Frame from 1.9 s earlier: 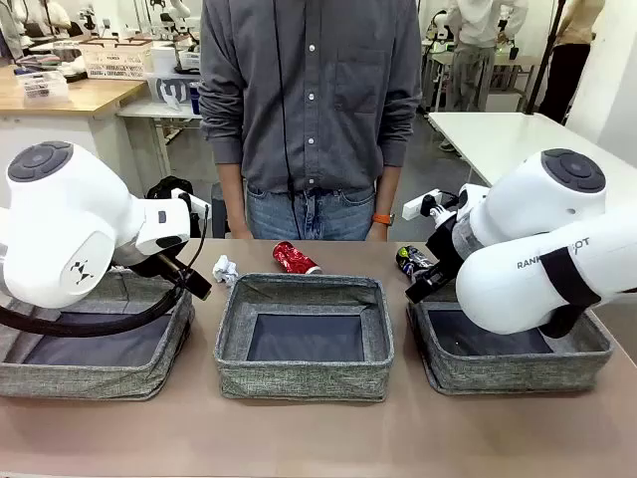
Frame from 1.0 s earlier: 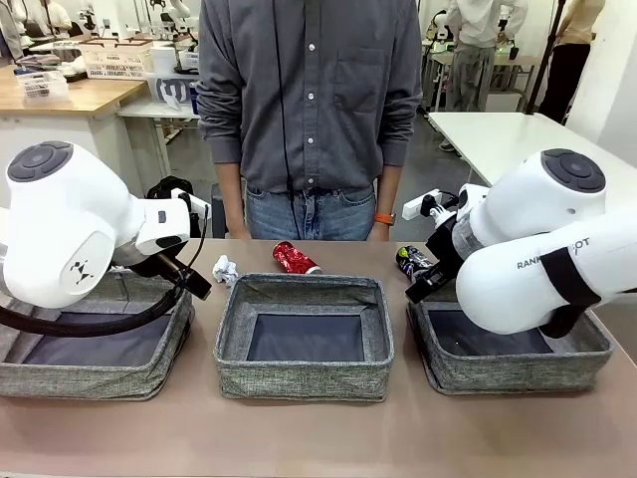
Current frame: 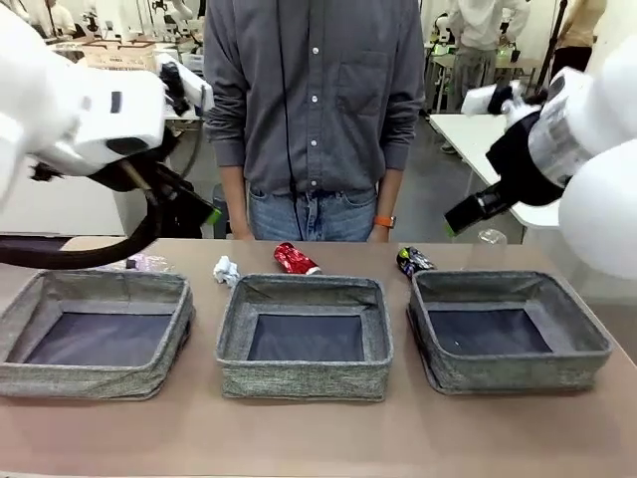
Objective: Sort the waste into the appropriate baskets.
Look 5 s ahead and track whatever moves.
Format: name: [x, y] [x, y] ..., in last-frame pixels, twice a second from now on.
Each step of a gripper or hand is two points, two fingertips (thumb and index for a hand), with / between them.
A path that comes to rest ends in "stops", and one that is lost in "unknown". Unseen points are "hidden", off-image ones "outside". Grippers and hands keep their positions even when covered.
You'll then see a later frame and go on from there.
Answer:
hand on the right: [365, 253]/[370, 268] [364, 252]/[369, 266] [362, 251]/[367, 266] [362, 249]/[367, 264] [359, 229]/[358, 241] [364, 210]/[387, 234] [366, 204]/[403, 234] [366, 203]/[404, 234] stops
robot's left gripper: [215, 217]/[178, 183] [233, 251]/[205, 219] [168, 237]/[181, 242] [142, 204]/[156, 232] stops
robot's right gripper: [492, 210]/[446, 228] [490, 217]/[443, 233] [462, 247]/[435, 221] [461, 202]/[464, 151] [465, 208]/[467, 157] [466, 208]/[469, 156] [466, 208]/[469, 156] [466, 208]/[469, 156] [465, 209]/[467, 157] [450, 207]/[414, 190] [473, 214]/[429, 208]

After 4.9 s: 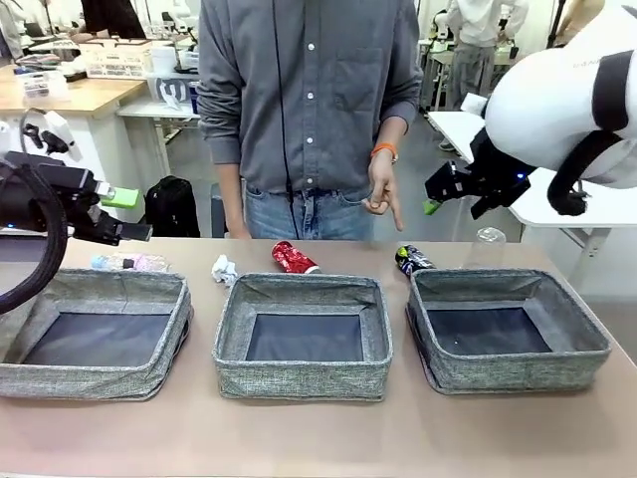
black Pepsi can: [416, 264] [416, 264] [416, 264] [416, 264] [416, 264] [417, 264] [421, 262] [434, 241] [447, 220] [465, 210] [457, 227]
hand on the left: [250, 248]/[243, 263] [249, 248]/[242, 263] [249, 248]/[242, 263] [251, 248]/[244, 263] [250, 248]/[243, 263] [250, 248]/[243, 263] [249, 248]/[242, 263] [248, 248]/[241, 263] [248, 248]/[241, 263] [248, 249]/[241, 264] [233, 249]/[226, 264]
hand on the right: [363, 200]/[401, 230] [362, 200]/[400, 230] [361, 201]/[399, 230] [362, 203]/[400, 232] [359, 205]/[397, 234] [359, 205]/[397, 235] [358, 206]/[395, 236] [354, 208]/[372, 230] [349, 210]/[349, 224] [360, 233]/[359, 247] [342, 245]/[347, 260]
robot's right gripper: [473, 215]/[429, 208] [468, 217]/[424, 213] [450, 224]/[413, 230] [437, 244]/[403, 252] [429, 251]/[398, 258] [430, 256]/[403, 262] [428, 260]/[413, 264] [421, 263]/[417, 264] [431, 241]/[415, 244] [472, 201]/[450, 200] [462, 230]/[434, 226]

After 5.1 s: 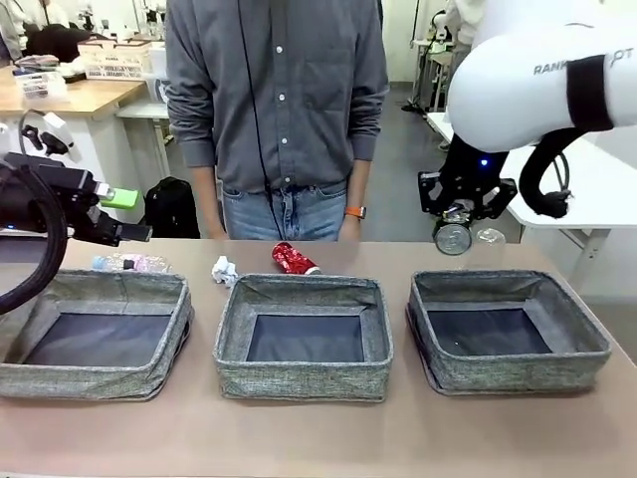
black Pepsi can: [454, 231] [398, 182] [320, 111] [283, 77] [282, 76] [282, 77] [282, 78] [282, 79] [280, 98] [280, 166] [298, 299]
hand on the left: [229, 249]/[222, 264] [225, 247]/[218, 262] [240, 247]/[233, 262] [254, 248]/[247, 263] [259, 246]/[252, 261] [255, 246]/[248, 261] stops
hand on the right: [336, 245]/[340, 260] [339, 245]/[344, 260] [349, 249]/[354, 264] [363, 253]/[367, 268] [366, 254]/[370, 269] [363, 253]/[367, 268] [336, 240]/[346, 264] [302, 224]/[322, 259] [296, 219]/[317, 256] stops
robot's right gripper: [466, 231]/[438, 227] [410, 187]/[380, 186] [332, 101]/[293, 102] [318, 87]/[278, 88] [316, 87]/[276, 89] [316, 89]/[276, 90] [316, 89]/[276, 91] [316, 89]/[276, 91] [316, 89]/[276, 91] [294, 179]/[262, 182] [308, 298]/[282, 302]

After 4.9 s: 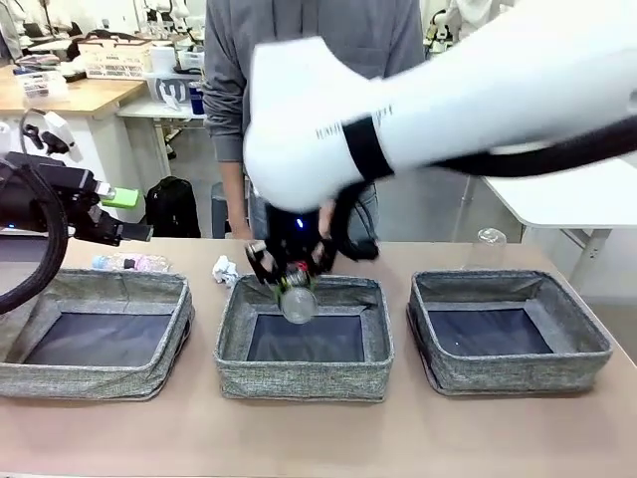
black Pepsi can: [297, 296] [303, 310] [317, 327] [326, 338] stops
hand on the left: [253, 245]/[246, 260] [252, 245]/[245, 260] [251, 245]/[244, 260] [250, 245]/[243, 260] [247, 245]/[240, 260] [242, 245]/[235, 260] [231, 246]/[224, 261] [231, 247]/[225, 262] [248, 247]/[241, 262] [266, 229]/[261, 241] [288, 212]/[282, 233]
hand on the right: [298, 219]/[317, 254] outside outside outside outside [342, 226]/[340, 238] [340, 239]/[343, 253] [346, 248]/[351, 262] [362, 249]/[367, 264] [369, 251]/[374, 266] [368, 251]/[373, 266]
robot's right gripper: [303, 283]/[276, 286] [311, 308]/[285, 312] [315, 300]/[280, 305] [325, 294]/[273, 300] [319, 287]/[264, 287] [366, 269]/[332, 228] [374, 292]/[362, 241] [370, 285]/[352, 235] stops

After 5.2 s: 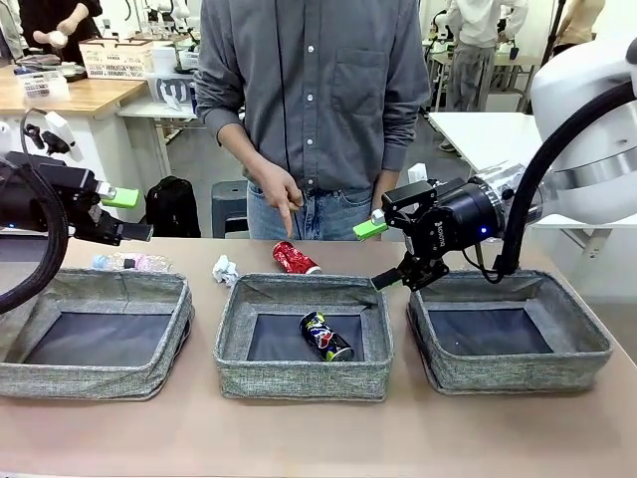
robot's left gripper: [137, 203]/[151, 232] [137, 203]/[151, 232] [151, 206]/[156, 231] [258, 195]/[238, 180] [266, 217]/[252, 186] [262, 240]/[266, 197] [258, 230]/[295, 200] [262, 228]/[299, 200] [287, 220]/[320, 195] [291, 246]/[320, 224] [287, 262]/[317, 242]

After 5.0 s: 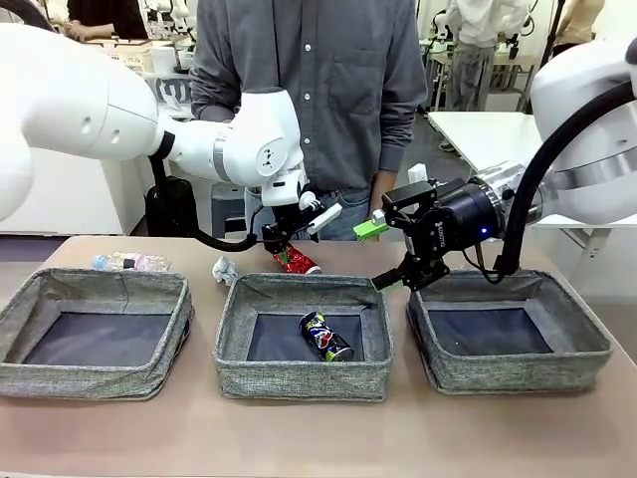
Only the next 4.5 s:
dented red soda can: [297, 261] [297, 261] [297, 261] [297, 260] [297, 259] [301, 250] [317, 217] [265, 225] [212, 232] [235, 231]
hand on the left: outside outside outside outside outside [296, 210]/[289, 235] [297, 215]/[293, 239] outside outside [228, 245]/[220, 260]
hand on the right: [364, 251]/[369, 266] [364, 251]/[369, 266] [364, 251]/[369, 266] [363, 251]/[368, 266] [363, 251]/[368, 266] [363, 251]/[368, 266] [362, 251]/[367, 266] [346, 250]/[350, 265] [329, 249]/[333, 264] [335, 252]/[339, 267]
robot's left gripper: [287, 262]/[317, 242] [285, 271]/[316, 254] [284, 278]/[313, 263] [296, 274]/[300, 272] [293, 275]/[303, 270] [295, 267]/[305, 262] [317, 231]/[327, 224] [233, 241]/[241, 233] [219, 250]/[226, 241] [244, 250]/[244, 244]
robot's right gripper: [372, 285]/[355, 235] [372, 285]/[355, 235] [372, 285]/[355, 235] [372, 285]/[355, 235] [372, 285]/[355, 235] [372, 285]/[355, 235] [372, 285]/[355, 235] [372, 285]/[355, 235] [372, 285]/[355, 235] [432, 257]/[409, 210]

